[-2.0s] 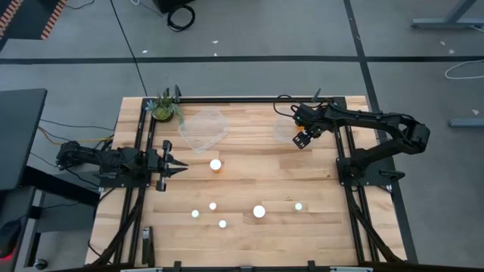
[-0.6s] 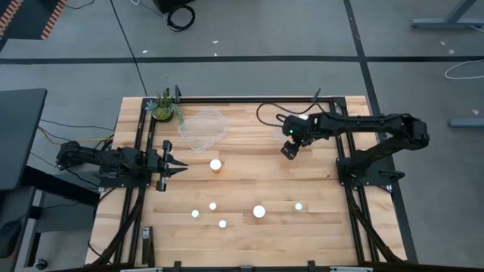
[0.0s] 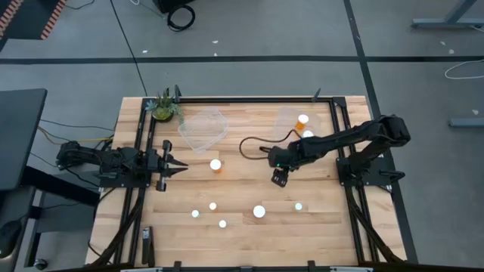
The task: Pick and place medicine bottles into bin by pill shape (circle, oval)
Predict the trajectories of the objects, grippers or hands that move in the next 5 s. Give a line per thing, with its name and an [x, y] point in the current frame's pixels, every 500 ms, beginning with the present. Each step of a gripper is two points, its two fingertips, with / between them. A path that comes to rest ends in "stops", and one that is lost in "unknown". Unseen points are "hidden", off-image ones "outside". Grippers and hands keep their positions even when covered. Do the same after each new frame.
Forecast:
robot's right gripper: [276, 174]/[281, 164] [257, 193]/[260, 181] [250, 213]/[251, 199] [255, 223]/[253, 207] [257, 223]/[255, 206] [259, 219]/[258, 205] [261, 215]/[260, 202] [265, 207]/[264, 194] [272, 181]/[273, 168] [277, 147]/[282, 136] [281, 136]/[285, 125]

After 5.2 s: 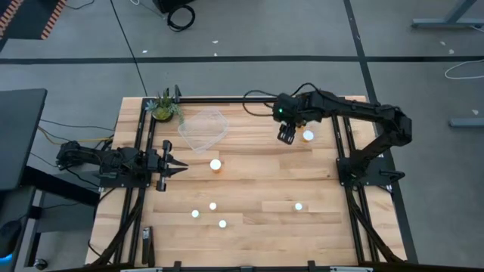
robot's right gripper: [283, 129]/[288, 119] [284, 123]/[289, 114] [283, 122]/[288, 114] [286, 124]/[292, 116] [286, 124]/[292, 116] [286, 124]/[292, 115] [284, 117]/[290, 108] [271, 137]/[275, 126] [255, 159]/[259, 147] [236, 161]/[240, 148] [230, 168]/[233, 155]

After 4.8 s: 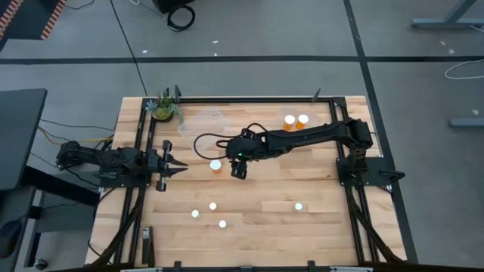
robot's left gripper: [188, 165]/[188, 169] [188, 166]/[188, 169] [188, 166]/[188, 169] [190, 166]/[189, 170] [190, 166]/[189, 170] [190, 166]/[189, 170] [189, 166]/[189, 169] [194, 156]/[194, 158] [199, 173]/[199, 176] [201, 190]/[200, 198] [207, 198]/[205, 208]
robot's right gripper: [231, 162]/[234, 150] [228, 184]/[230, 170] [222, 207]/[222, 192] [211, 214]/[210, 199] [217, 207]/[216, 193] [236, 188]/[236, 174] [257, 175]/[259, 162] [271, 168]/[274, 155] stops

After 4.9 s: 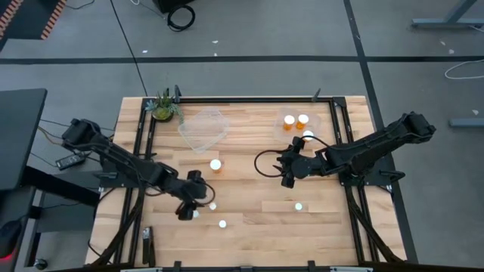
robot's left gripper: [206, 197]/[204, 207] [210, 199]/[208, 210] [211, 199]/[210, 212] [214, 200]/[213, 212] [215, 201]/[214, 210] [214, 201]/[213, 207] [220, 186]/[219, 193] [224, 165]/[224, 171] [221, 141]/[222, 147] [214, 122]/[216, 128] [212, 118]/[214, 123]

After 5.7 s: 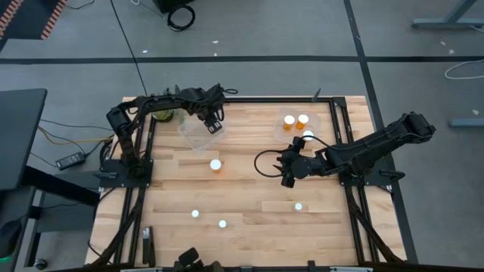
robot's left gripper: [209, 117]/[212, 122] [208, 117]/[213, 123] [208, 116]/[213, 124] [209, 111]/[214, 119] [215, 124]/[219, 134] [224, 152]/[225, 163] [224, 177]/[222, 188] [225, 195]/[223, 207] [226, 214]/[222, 227] stops

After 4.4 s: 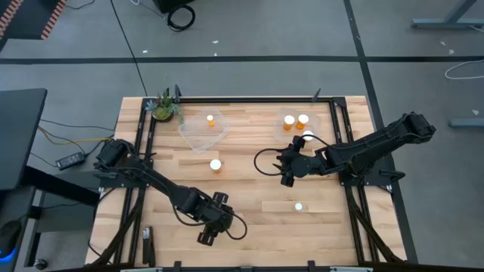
robot's left gripper: [226, 218]/[222, 230] [226, 217]/[222, 229] [226, 218]/[222, 227] [225, 219]/[223, 226] [225, 219]/[223, 226] [227, 218]/[224, 225] [228, 214]/[225, 221] [229, 209]/[226, 216] [230, 193]/[228, 200] [227, 171]/[226, 178] [226, 147]/[225, 153]
robot's right gripper: [273, 164]/[277, 152] [273, 164]/[277, 152] [273, 164]/[277, 152] [273, 164]/[277, 152] [273, 164]/[277, 152] [273, 164]/[277, 152] [273, 164]/[277, 152] [273, 164]/[277, 152] [273, 164]/[277, 152] [275, 165]/[278, 153] [289, 163]/[293, 150]

